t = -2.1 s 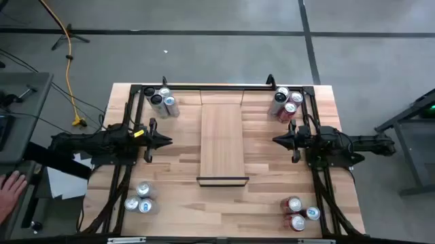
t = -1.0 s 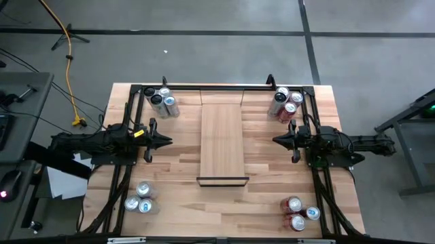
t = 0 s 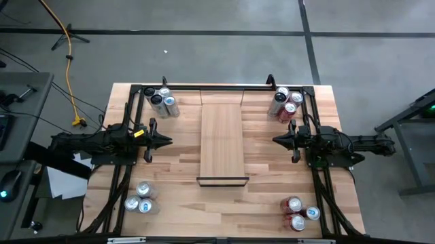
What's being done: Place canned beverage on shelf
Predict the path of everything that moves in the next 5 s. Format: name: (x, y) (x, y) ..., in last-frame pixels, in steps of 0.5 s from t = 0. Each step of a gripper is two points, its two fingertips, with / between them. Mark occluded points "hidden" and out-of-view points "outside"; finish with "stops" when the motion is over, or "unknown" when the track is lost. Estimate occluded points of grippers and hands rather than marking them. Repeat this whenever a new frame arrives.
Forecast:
silver can with black top: (277, 104) (277, 104) (277, 104) (277, 104) (277, 104) (277, 104) (277, 104) (277, 104) (277, 104) (277, 104) (268, 101)
robot's right gripper: (272, 139)/(272, 139) (273, 139)/(272, 139) (275, 136)/(275, 136) (290, 114)/(290, 114) (293, 105)/(292, 104) (280, 86)/(292, 84) (278, 93)/(292, 91) (274, 96)/(288, 94) (271, 101)/(285, 98) (273, 103)/(283, 100) (267, 96)/(276, 92)

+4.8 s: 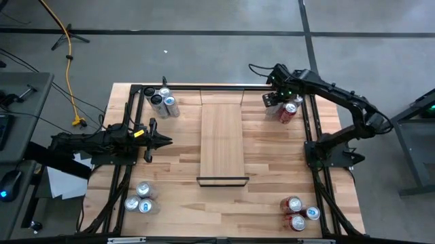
silver can with black top: (275, 104) (254, 96) (231, 123) (227, 118) (226, 117) (227, 116) stops
robot's right gripper: (271, 102)/(281, 99) (256, 96)/(262, 89) (233, 125)/(231, 114) (226, 123)/(225, 112) (225, 120)/(225, 108) (226, 119)/(226, 107) (226, 113)/(226, 101) (235, 109)/(236, 97) (245, 125)/(247, 120) (236, 120)/(236, 120) (230, 117)/(230, 117)

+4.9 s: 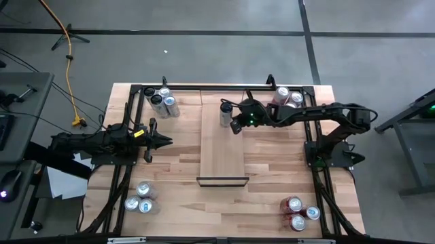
silver can with black top: (226, 115) (221, 113) (217, 110) (213, 106) stops
robot's left gripper: (172, 141)/(172, 141) (172, 141)/(172, 141) (172, 141)/(172, 141) (172, 141)/(172, 141) (172, 141)/(172, 141) (172, 141)/(172, 141) (172, 140)/(172, 140) (170, 137)/(170, 138) (167, 130)/(167, 130) stops
robot's right gripper: (232, 118)/(233, 118) (227, 117)/(227, 117) (223, 116)/(223, 116) (220, 107)/(220, 107) (221, 102)/(221, 102) (222, 97)/(222, 97) (221, 102)/(221, 102) (214, 109)/(218, 103) (210, 102)/(221, 93) (207, 102)/(219, 93) (206, 101)/(218, 93)

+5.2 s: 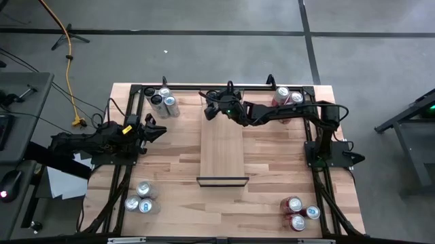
robot's left gripper: (167, 129)/(167, 130) (167, 129)/(167, 130) (167, 129)/(167, 130) (167, 129)/(167, 130) (167, 130)/(167, 130) (167, 130)/(167, 130) (167, 130)/(167, 130) (167, 130)/(167, 130) (167, 130)/(167, 130) (167, 126)/(167, 126) (169, 108)/(169, 108)
robot's right gripper: (208, 99)/(217, 93) (203, 105)/(209, 97) (204, 101)/(210, 93) (204, 101)/(210, 92) (204, 101)/(210, 92) (204, 100)/(210, 91) (204, 100)/(212, 89) (218, 99)/(226, 87) (254, 102)/(261, 90) (262, 112)/(269, 101) (258, 108)/(264, 97)

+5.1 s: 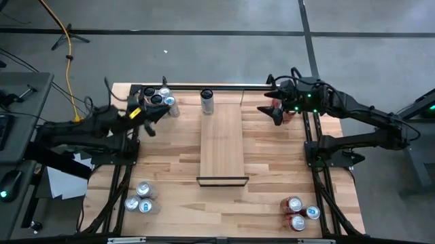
silver can with black top: (160, 106) (160, 106) (160, 106) (160, 106) (160, 106) (160, 106) (160, 107) (160, 107) (161, 106) (156, 115) (176, 129)
robot's left gripper: (170, 105)/(170, 105) (170, 92)/(171, 94) (163, 83)/(172, 89) (152, 92)/(165, 95) (153, 91)/(162, 101) (153, 92)/(155, 105) (155, 95)/(154, 107) (156, 97)/(155, 107) (156, 98)/(155, 104) (147, 107)/(147, 113) (169, 118)/(169, 125)

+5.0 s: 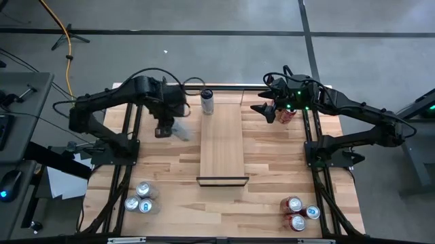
silver can with black top: (177, 129) (212, 132) (215, 134) (218, 134) stops
robot's left gripper: (172, 118)/(172, 126) (206, 120)/(206, 128) (209, 124)/(208, 131) (213, 122)/(212, 130) (216, 122)/(215, 131) (219, 122)/(218, 131) (220, 122)/(219, 131) (221, 120)/(220, 130) (221, 121)/(220, 131) (222, 118)/(219, 132) (213, 110)/(215, 125)
robot's right gripper: (251, 106)/(258, 95) (251, 110)/(257, 100) (259, 138)/(264, 127) (243, 137)/(248, 132) (240, 135)/(242, 135) (230, 143)/(230, 143) (228, 140)/(228, 140) (228, 140)/(228, 140) (228, 140)/(228, 140) (228, 141)/(228, 141) (236, 138)/(236, 138)

